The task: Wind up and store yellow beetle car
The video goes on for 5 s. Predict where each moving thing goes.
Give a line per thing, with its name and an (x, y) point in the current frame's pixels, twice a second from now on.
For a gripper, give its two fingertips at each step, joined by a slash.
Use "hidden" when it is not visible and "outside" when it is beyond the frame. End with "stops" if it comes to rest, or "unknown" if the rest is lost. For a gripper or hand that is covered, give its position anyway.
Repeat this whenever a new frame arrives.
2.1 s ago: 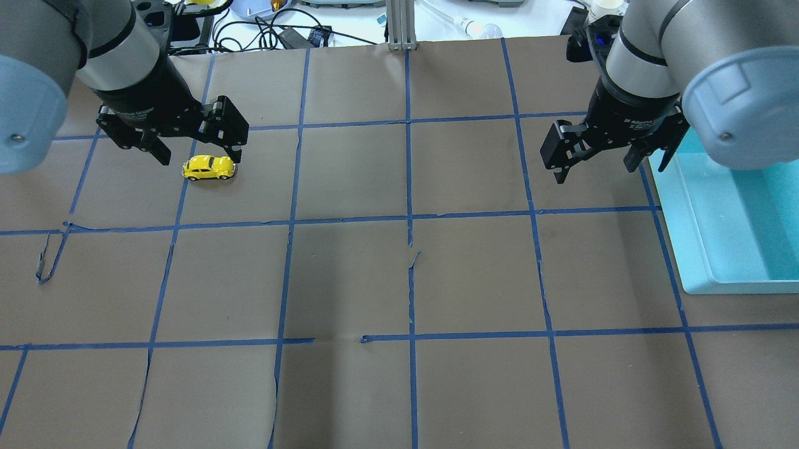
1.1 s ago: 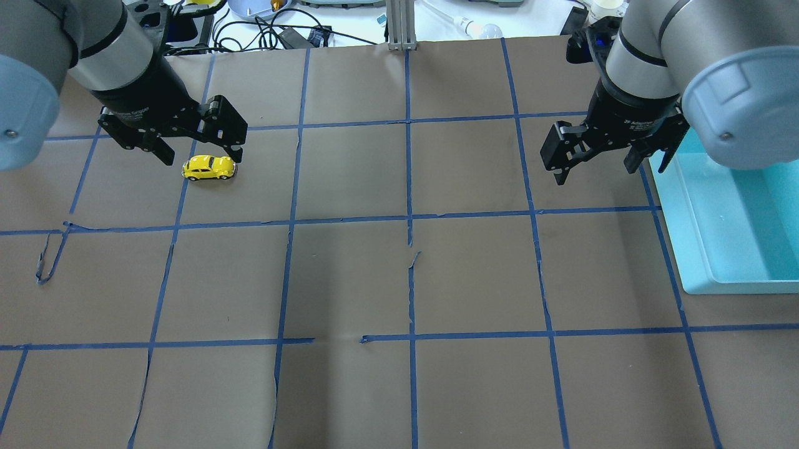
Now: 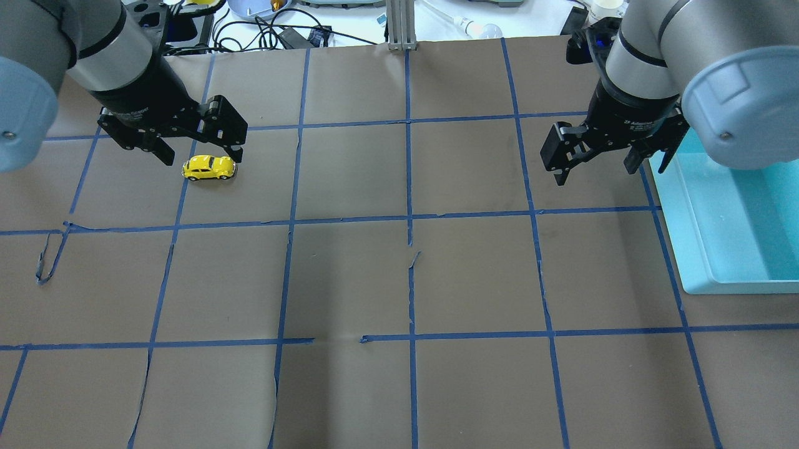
robot's left gripper: (176, 160)/(238, 157) (176, 160)/(238, 157) (175, 160)/(237, 157) (176, 160)/(238, 157) (177, 160)/(238, 159) (190, 163)/(241, 178) (188, 165)/(210, 200) (195, 159)/(198, 198) (210, 139)/(202, 178) (214, 137)/(205, 172) (213, 145)/(204, 179)
robot's right gripper: (562, 178)/(627, 168) (562, 178)/(627, 168) (563, 178)/(627, 167) (569, 176)/(635, 166) (567, 174)/(634, 168) (567, 163)/(634, 157) (562, 157)/(629, 152) stops

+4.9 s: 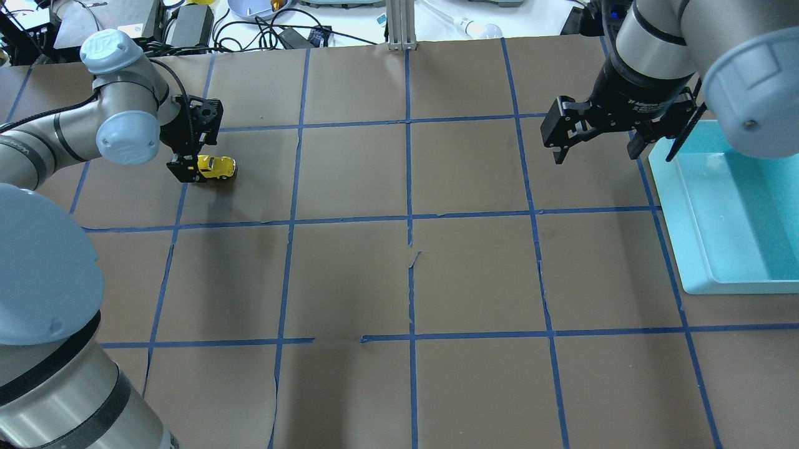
yellow beetle toy car: (208, 168) (208, 168) (208, 168) (208, 170) (208, 171) (204, 171) (198, 172) (190, 173) (181, 174) (169, 176) (164, 176)
robot's left gripper: (213, 144)/(204, 179) (213, 147)/(205, 179) (209, 152)/(202, 180) (209, 158)/(204, 176) (209, 158)/(205, 174) (205, 159)/(201, 175) (201, 160)/(198, 176) (192, 162)/(188, 177) (182, 164)/(177, 179) (170, 166)/(165, 182) (165, 166)/(160, 182)

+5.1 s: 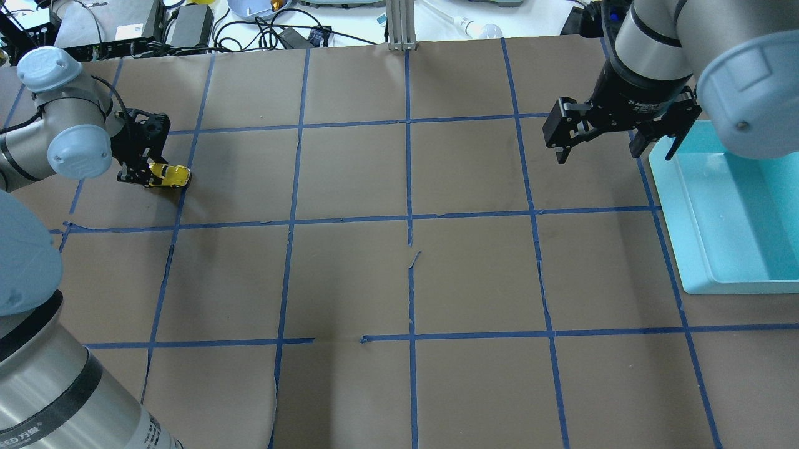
yellow beetle toy car: (164, 176) (167, 177) (176, 179) (245, 183) (360, 190) (434, 194) (461, 195) stops
robot's left gripper: (164, 166)/(159, 182) (163, 167)/(158, 183) (162, 157)/(153, 187) (161, 153)/(151, 188) (161, 153)/(151, 188) (160, 150)/(152, 185) (161, 138)/(166, 173) (173, 130)/(206, 158) (189, 141)/(245, 154) (182, 149)/(243, 156) (177, 151)/(240, 155)
robot's right gripper: (563, 157)/(631, 152) (563, 156)/(631, 151) (563, 156)/(631, 151) (562, 156)/(630, 151) (563, 156)/(630, 151) (563, 156)/(631, 151) (563, 157)/(630, 152) (561, 162)/(624, 149) (509, 157)/(557, 135) (462, 171)/(498, 142) (460, 199)/(481, 162)

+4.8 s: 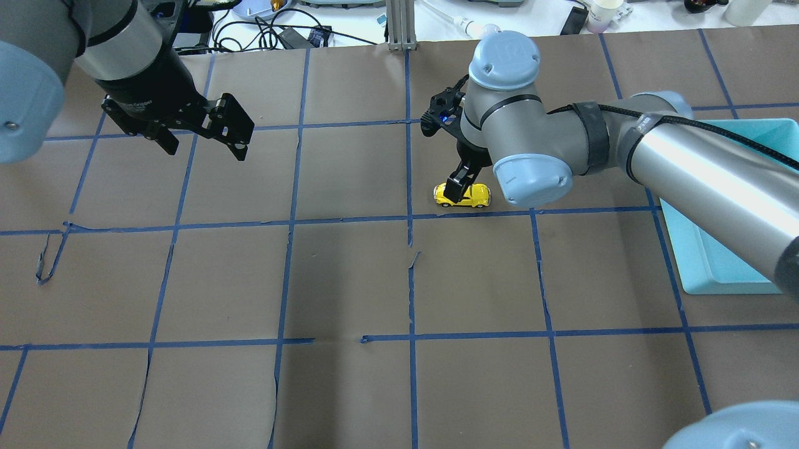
yellow beetle toy car: (462, 195) (462, 195) (462, 195) (462, 195) (462, 191) (467, 177) (534, 144) (622, 130) (702, 157) (732, 182) (721, 196)
robot's right gripper: (459, 193)/(486, 160) (458, 200)/(470, 161) (457, 205)/(465, 166) (456, 209)/(464, 172) (458, 205)/(462, 184) (463, 180)/(466, 161) (534, 151)/(537, 131) (650, 134)/(650, 112) (746, 156)/(741, 134) (738, 197)/(732, 177) (729, 207)/(723, 187)

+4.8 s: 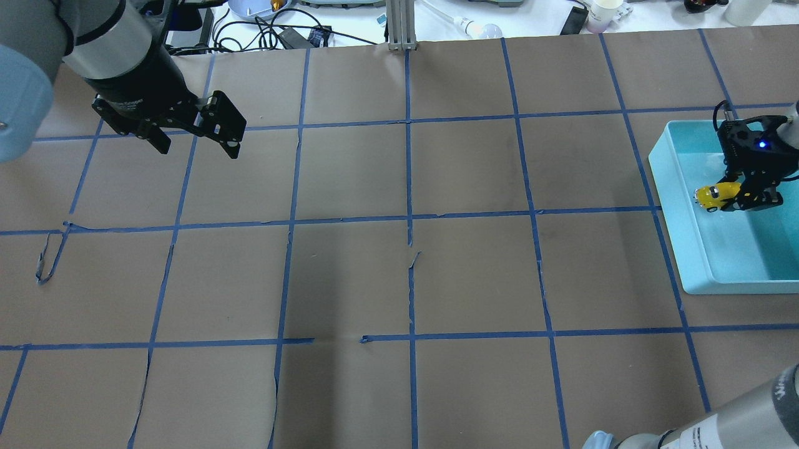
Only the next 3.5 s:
robot's right gripper: (730, 205)/(724, 186) (732, 209)/(723, 181) (752, 200)/(744, 158) (769, 185)/(780, 142) (715, 176)/(759, 151) (621, 152)/(679, 142) (570, 134)/(634, 126) (565, 130)/(631, 122)

